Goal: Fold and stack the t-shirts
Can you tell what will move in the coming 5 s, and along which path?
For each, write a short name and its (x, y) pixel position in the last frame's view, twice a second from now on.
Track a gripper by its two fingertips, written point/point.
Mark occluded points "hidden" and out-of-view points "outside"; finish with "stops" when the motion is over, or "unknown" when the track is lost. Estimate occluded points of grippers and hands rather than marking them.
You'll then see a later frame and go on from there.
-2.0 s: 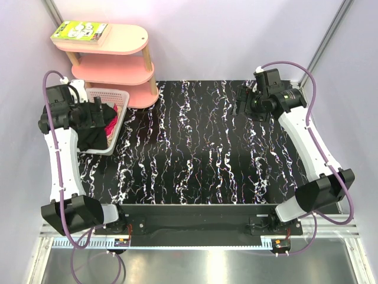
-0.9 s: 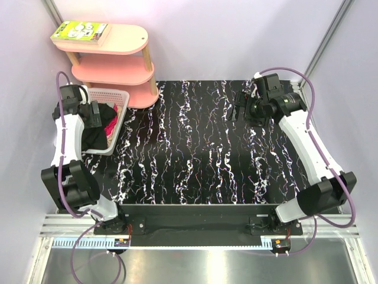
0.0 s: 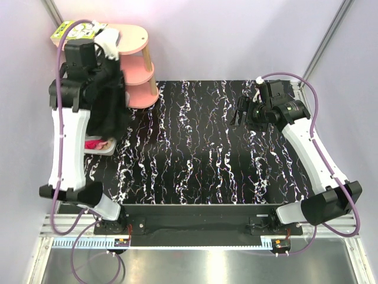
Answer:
black printed t-shirt: (108, 108) (214, 138) (180, 155) (167, 162) (167, 162) (167, 162) (167, 161) (170, 145) (176, 120) (174, 129) (159, 126)
robot's left gripper: (123, 73)/(123, 73) (174, 106)/(174, 106) (163, 132)/(164, 132) (134, 126)/(150, 134) (145, 148)/(159, 155) (134, 161)/(149, 164) (144, 164)/(146, 164) (145, 103)/(145, 103) (145, 92)/(145, 92) (133, 91)/(133, 91) (127, 66)/(127, 66)
robot's right gripper: (231, 124)/(247, 128) (236, 122)/(253, 126) (238, 126)/(253, 129) (218, 147)/(232, 149) (194, 156)/(206, 156) (181, 160)/(192, 160) (179, 161)/(182, 161) (186, 142)/(186, 142) (206, 125)/(206, 125) (209, 120)/(209, 120) (189, 136)/(189, 136)

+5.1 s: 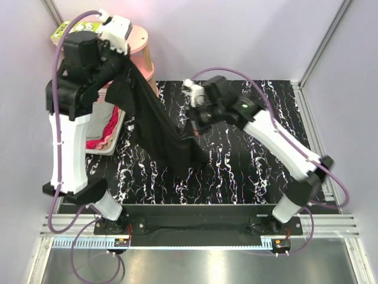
black printed t-shirt: (157, 125) (172, 126) (188, 163) (192, 173) stops
robot's left gripper: (131, 61)/(131, 61) (167, 45)/(167, 45) (183, 63)/(206, 78) (147, 116)/(166, 122) (139, 128)/(158, 132) (138, 128)/(157, 133) (136, 126)/(155, 130) (133, 124)/(152, 129) (126, 121)/(146, 125) stops
robot's right gripper: (181, 138)/(181, 138) (167, 135)/(167, 135) (193, 159)/(210, 149) (217, 139)/(228, 139) (195, 142)/(204, 143) (189, 139)/(197, 141) (198, 137)/(205, 139) (198, 132)/(203, 133) (198, 138)/(202, 139) (203, 145)/(209, 146) (203, 141)/(203, 141)

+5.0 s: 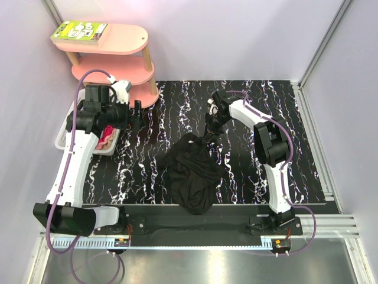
black printed t-shirt: (192, 173) (192, 170) (203, 135) (217, 147) (218, 148) (218, 149) (218, 149) (218, 149) (218, 149) (206, 132) (206, 123)
robot's left gripper: (125, 120)/(145, 124) (126, 121)/(145, 124) (156, 139)/(171, 143) (169, 136)/(184, 141) (169, 127)/(184, 132) (170, 123)/(182, 126) (165, 132)/(175, 134) (172, 133)/(183, 135) (181, 132)/(182, 132) (157, 94)/(157, 94) (122, 68)/(122, 68)
robot's right gripper: (203, 141)/(204, 142) (201, 123)/(201, 123) (218, 108)/(218, 108) (234, 121)/(234, 121) (256, 121)/(256, 121) (256, 122)/(256, 122) (254, 123)/(254, 123) (251, 123)/(251, 123) (251, 124)/(251, 124) (255, 103)/(255, 103) (270, 84)/(270, 84)

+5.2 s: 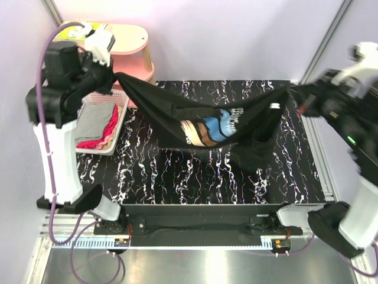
black printed t-shirt: (210, 124) (206, 154) (200, 166) (206, 162) stops
robot's left gripper: (115, 76)/(115, 76) (100, 94)/(100, 94) (131, 103)/(131, 103) (120, 115)/(138, 122) (140, 120)/(157, 131) (132, 126)/(149, 134) (132, 149)/(148, 157) (133, 150)/(149, 157) (135, 147)/(151, 154) (136, 147)/(151, 153) (140, 153)/(146, 156)
robot's right gripper: (292, 86)/(292, 86) (293, 112)/(293, 112) (264, 117)/(264, 117) (249, 147)/(264, 151) (249, 119)/(260, 123) (246, 119)/(254, 123) (241, 120)/(248, 124) (242, 123)/(249, 126) (245, 122)/(250, 125) (244, 124)/(244, 124) (244, 124)/(244, 124)

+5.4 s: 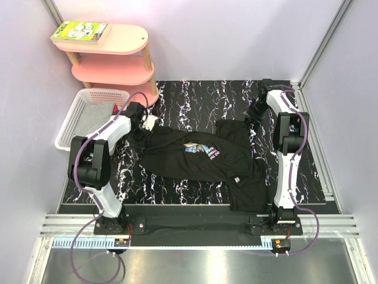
black printed t-shirt: (208, 161) (207, 157) (203, 148) (192, 145) (194, 143) (194, 118) (212, 141) (204, 155) (197, 149) (195, 151) (195, 146)
robot's left gripper: (141, 151)/(144, 152) (139, 124)/(139, 124) (124, 111)/(124, 111) (93, 108)/(93, 108) (102, 129)/(102, 129) (78, 71)/(78, 71) (66, 103)/(66, 103) (113, 107)/(114, 107) (128, 109)/(128, 109) (132, 113)/(132, 113) (130, 111)/(130, 111)
robot's right gripper: (244, 125)/(244, 125) (247, 108)/(247, 108) (258, 81)/(258, 81) (283, 85)/(283, 85) (284, 92)/(284, 92) (308, 57)/(308, 57) (348, 95)/(348, 95) (310, 57)/(310, 57) (269, 73)/(269, 73) (268, 89)/(268, 89) (263, 90)/(263, 90)

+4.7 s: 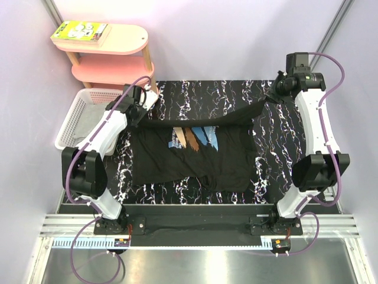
robot's left gripper: (132, 120)/(132, 120) (128, 114)/(128, 114) (131, 96)/(131, 96) (129, 131)/(129, 132) (124, 125)/(139, 137) (148, 113)/(162, 125) (157, 113)/(169, 123) (160, 118)/(172, 129) (159, 124)/(170, 134) stops
robot's right gripper: (266, 99)/(266, 99) (261, 97)/(261, 97) (258, 71)/(258, 71) (255, 120)/(255, 120) (247, 139)/(254, 145) (239, 113)/(243, 117) (235, 139)/(239, 142) (236, 134)/(241, 138) (236, 138)/(241, 141) (238, 139)/(238, 139) (235, 138)/(235, 138)

